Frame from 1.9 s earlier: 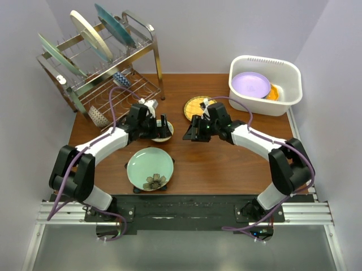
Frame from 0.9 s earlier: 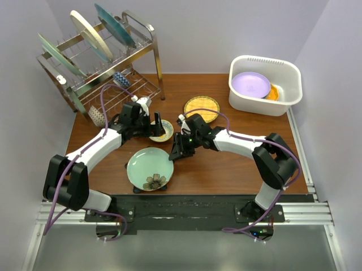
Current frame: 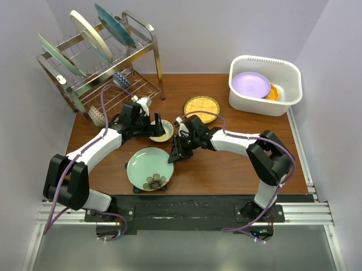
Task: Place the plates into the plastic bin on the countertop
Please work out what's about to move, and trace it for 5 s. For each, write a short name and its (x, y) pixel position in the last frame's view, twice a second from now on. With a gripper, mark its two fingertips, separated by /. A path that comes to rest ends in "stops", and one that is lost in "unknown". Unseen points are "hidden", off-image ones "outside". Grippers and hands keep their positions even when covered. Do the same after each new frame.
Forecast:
mint green flower plate: (150, 169) (150, 169) (150, 169) (149, 168) (153, 167) (164, 158) (166, 154) (173, 149) (183, 144) (192, 139) (199, 133)
robot's right gripper: (168, 162)/(172, 162) (166, 163)/(169, 164) (166, 164)/(167, 164) (166, 164)/(167, 164) (169, 161)/(170, 161) (181, 154)/(181, 154) (184, 148)/(185, 148) (189, 146)/(190, 147) (203, 140)/(204, 140) (209, 138)/(210, 138) (215, 133)/(216, 134)

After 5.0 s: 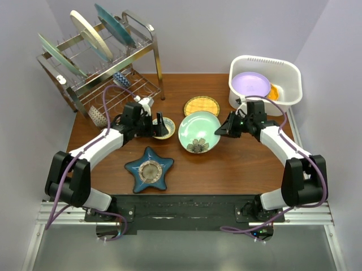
mint green flower plate: (200, 132) (206, 122) (218, 104) (228, 85) (242, 80) (255, 74) (261, 74) (257, 78) (253, 81) (252, 83) (252, 84)
robot's right gripper: (216, 133)/(216, 133) (220, 125)/(220, 126) (232, 109)/(233, 110) (242, 92)/(243, 93) (254, 89)/(255, 90) (268, 85)/(268, 86) (272, 81)/(272, 82) (269, 85)/(270, 86) (263, 88)/(263, 89) stops

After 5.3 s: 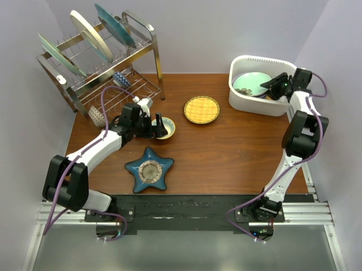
robot's left gripper: (151, 133)/(167, 133) (151, 133)/(167, 133) (151, 133)/(167, 133) (151, 132)/(167, 133) (151, 132)/(167, 133) (151, 132)/(167, 132) (150, 133)/(166, 134) (150, 134)/(166, 134) (149, 134)/(165, 134) (142, 134)/(159, 134) (141, 137)/(158, 136)
robot's right gripper: (261, 85)/(264, 91) (259, 86)/(264, 92) (257, 88)/(265, 93) (252, 95)/(263, 100) (256, 93)/(268, 98) (254, 83)/(267, 89) (232, 92)/(245, 96) (211, 110)/(223, 112) (182, 137)/(193, 135) (173, 154)/(183, 151) (171, 162)/(181, 159)

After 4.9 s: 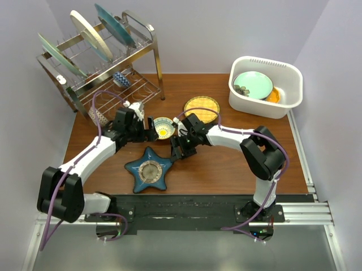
blue star-shaped dish: (149, 171) (149, 171) (149, 170) (149, 170) (153, 172) (157, 173) (160, 169) (169, 158) (175, 151) (177, 146) (173, 142)
robot's left gripper: (141, 137)/(158, 136) (145, 136)/(162, 135) (145, 134)/(161, 134) (139, 135)/(156, 134) (143, 137)/(159, 135) (144, 136)/(160, 135) (143, 138)/(159, 137) (144, 138)/(160, 136) (147, 136)/(163, 134) stops
robot's right gripper: (171, 161)/(180, 159) (169, 162)/(176, 160) (169, 163)/(171, 163) (169, 163)/(169, 163) (174, 166)/(175, 166) (177, 166)/(178, 165) (177, 165)/(177, 164) (185, 158)/(185, 158) (199, 141)/(200, 141) (197, 135)/(198, 135) (196, 130)/(196, 130)

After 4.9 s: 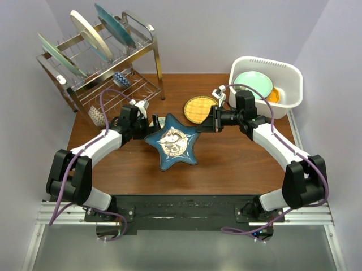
blue star-shaped dish: (173, 142) (173, 137) (175, 125) (184, 107) (196, 92) (213, 80) (223, 71) (235, 74) (247, 77) (255, 79) (255, 81)
robot's left gripper: (148, 135)/(163, 134) (148, 135)/(164, 134) (149, 133)/(165, 132) (150, 133)/(165, 133) (150, 136)/(165, 135) (148, 142)/(163, 141) (148, 143)/(163, 141) (152, 143)/(167, 142) stops
robot's right gripper: (196, 130)/(196, 130) (195, 127)/(196, 127) (197, 117)/(198, 117) (205, 105)/(205, 105) (218, 88)/(219, 89) (234, 85)/(234, 86) (243, 80)/(243, 81) (255, 85)/(255, 86) (267, 86)/(267, 87) (274, 91)/(274, 92) (277, 92)/(277, 93)

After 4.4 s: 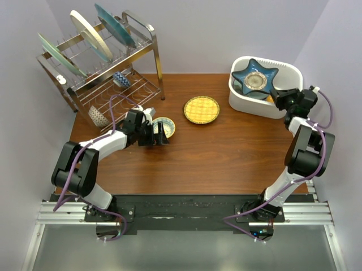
robot's right gripper: (272, 90)/(272, 92) (277, 91)/(277, 93) (277, 92)/(278, 93) (278, 87)/(279, 93) (274, 77)/(278, 86) (237, 80)/(243, 87) (216, 103)/(224, 109) (214, 119)/(221, 124) (212, 122)/(218, 127) (210, 118)/(215, 123) (207, 115)/(209, 118)

